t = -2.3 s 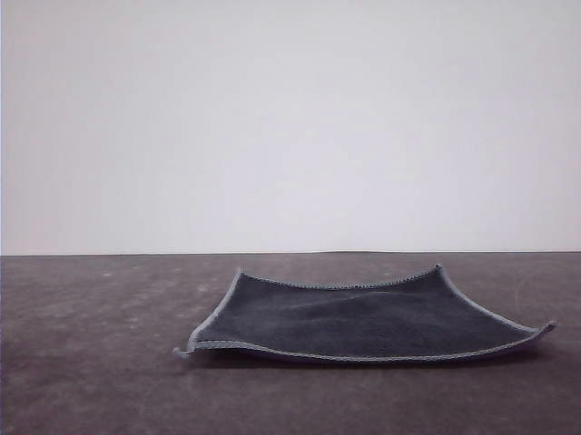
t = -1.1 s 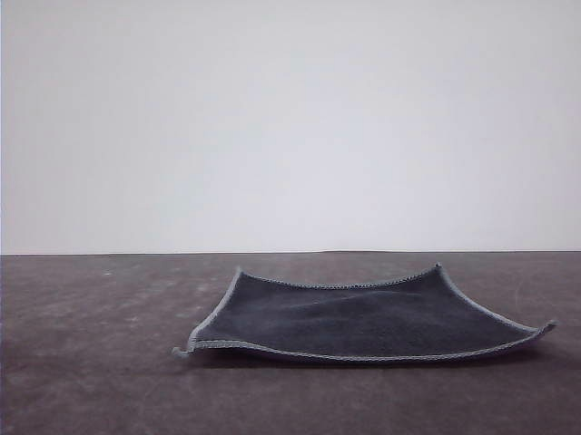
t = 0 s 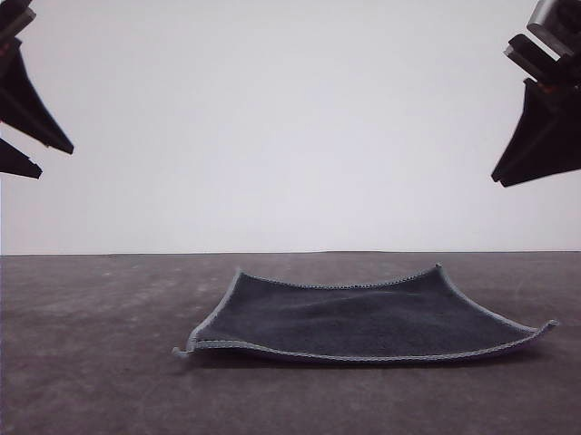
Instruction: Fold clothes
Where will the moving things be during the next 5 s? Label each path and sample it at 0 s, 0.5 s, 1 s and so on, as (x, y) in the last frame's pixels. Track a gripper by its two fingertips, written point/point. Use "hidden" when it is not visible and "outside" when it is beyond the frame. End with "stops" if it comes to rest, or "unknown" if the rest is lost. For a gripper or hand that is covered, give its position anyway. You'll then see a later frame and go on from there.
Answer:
grey and purple cloth: (359, 323) (359, 323) (359, 323) (359, 323) (358, 321) (357, 317) (356, 314) (355, 292) (358, 297) (364, 311) (370, 325)
robot's left gripper: (41, 167)/(67, 148) (71, 160)/(95, 138) (184, 215)/(203, 194) (230, 270)/(248, 253) (245, 291)/(264, 274) (257, 283)/(258, 283) (262, 264)/(263, 264) (237, 239)/(237, 239) (237, 252)/(240, 248) (223, 268)/(243, 235) (207, 190)/(227, 164)
robot's right gripper: (478, 170)/(505, 188) (464, 162)/(515, 200) (435, 192)/(478, 223) (411, 246)/(450, 273) (392, 255)/(423, 284) (410, 274)/(411, 275) (415, 253)/(415, 253) (448, 229)/(448, 229) (461, 223)/(461, 224) (458, 196)/(470, 244) (468, 76)/(476, 122)

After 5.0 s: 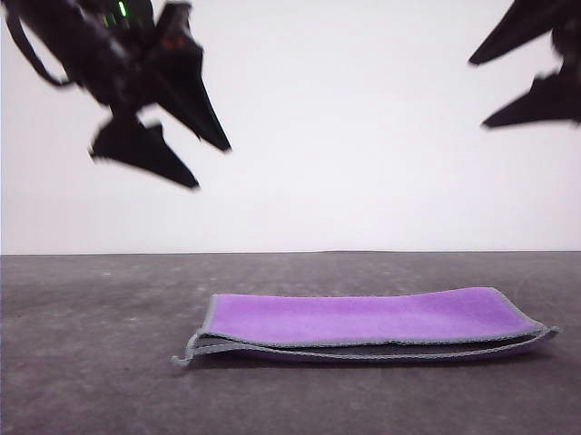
grey and purple cloth: (370, 326) (370, 326) (370, 326) (368, 326) (365, 325) (334, 316) (303, 307) (289, 308) (285, 316) stops
robot's left gripper: (207, 190)/(227, 164) (96, 78)/(122, 64) (53, 80)/(80, 68) (57, 82)/(85, 70) (63, 79)/(91, 67) (64, 79)/(92, 67) (63, 79)/(92, 67) (63, 79)/(92, 67) (50, 83)/(79, 71) outside/(22, 77) (5, 81)/(6, 80)
robot's right gripper: (468, 76)/(476, 122) outside (542, 167)/(579, 194) (499, 294)/(537, 329) (484, 320)/(485, 320) (394, 253)/(394, 253) (260, 228)/(260, 228) (227, 197)/(252, 242) (268, 178)/(293, 220) (489, 102)/(525, 114) outside

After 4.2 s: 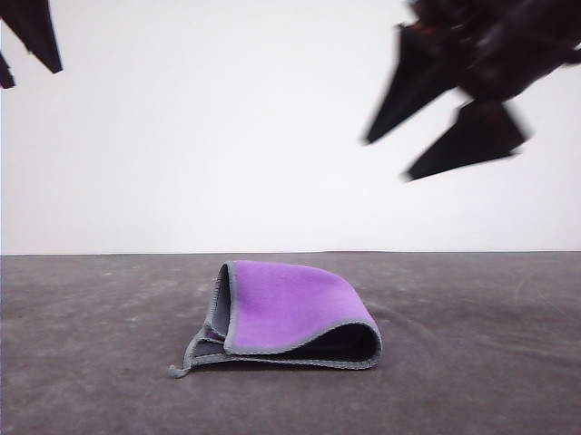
robot's left gripper: outside/(21, 77) (5, 81)/(6, 80) (13, 77)/(14, 76) outside outside outside stops
robot's right gripper: (512, 96)/(549, 105) outside (579, 93)/outside (579, 93)/outside (579, 93)/outside (579, 93)/outside (579, 93)/outside outside outside outside outside

